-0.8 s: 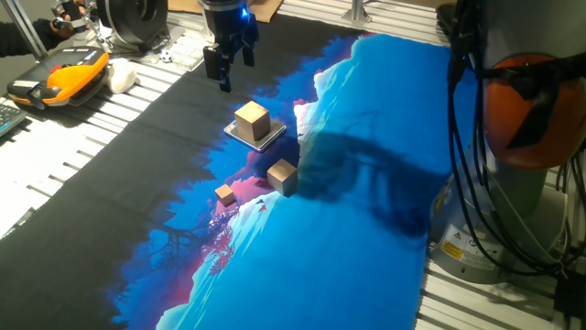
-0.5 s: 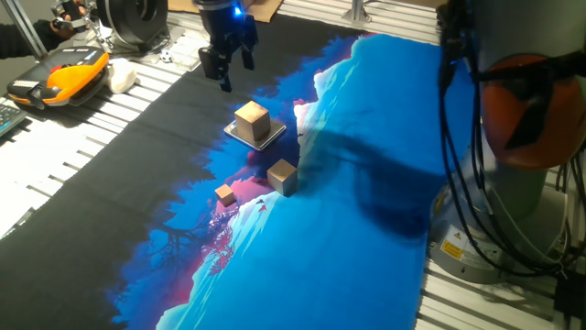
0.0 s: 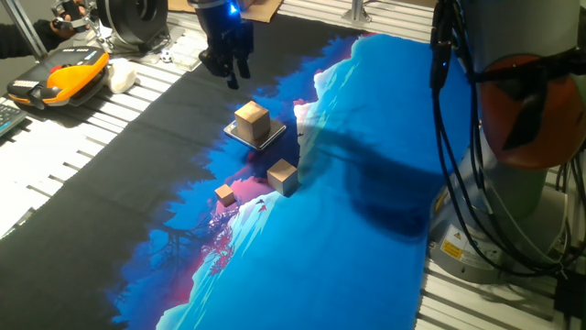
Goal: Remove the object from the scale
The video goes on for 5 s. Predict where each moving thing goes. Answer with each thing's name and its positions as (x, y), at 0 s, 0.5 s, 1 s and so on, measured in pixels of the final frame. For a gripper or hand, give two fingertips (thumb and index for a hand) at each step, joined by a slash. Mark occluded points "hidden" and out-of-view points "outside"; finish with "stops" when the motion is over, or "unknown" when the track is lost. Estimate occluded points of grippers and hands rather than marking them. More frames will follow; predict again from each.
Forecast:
robot gripper: (233, 88)/(245, 78) (237, 85)/(243, 81) (238, 84)/(242, 82) (238, 84)/(242, 82) (238, 84)/(242, 82) (238, 84)/(242, 82) (238, 84)/(242, 82) (235, 87)/(244, 79) (230, 93)/(247, 77) (230, 107)/(251, 86) (233, 120)/(257, 96)
human hand: (67, 17)/(73, 27) (67, 17)/(73, 27) (64, 16)/(71, 25) (59, 12)/(66, 22) (54, 9)/(61, 18) outside outside outside outside outside (40, 2)/(48, 8)

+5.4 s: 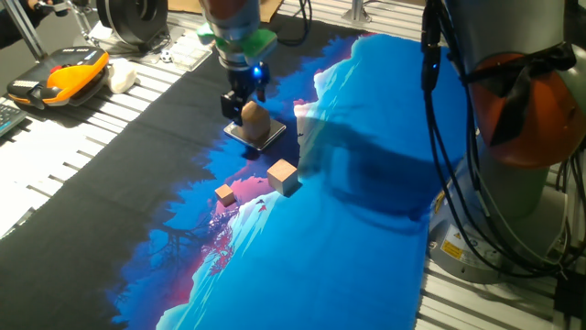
large wooden cube: (253, 121) (253, 121) (252, 121) (253, 105) (262, 93) (275, 90) (285, 92) (286, 95) stops
robot gripper: (239, 126)/(262, 102) (241, 127)/(262, 106) (244, 126)/(260, 109) (247, 108)/(258, 92) (258, 97)/(266, 81) (272, 93)/(278, 77) (283, 96)/(288, 79) (284, 99)/(290, 82) (284, 99)/(293, 82) (278, 92)/(288, 77) (266, 82)/(274, 72)

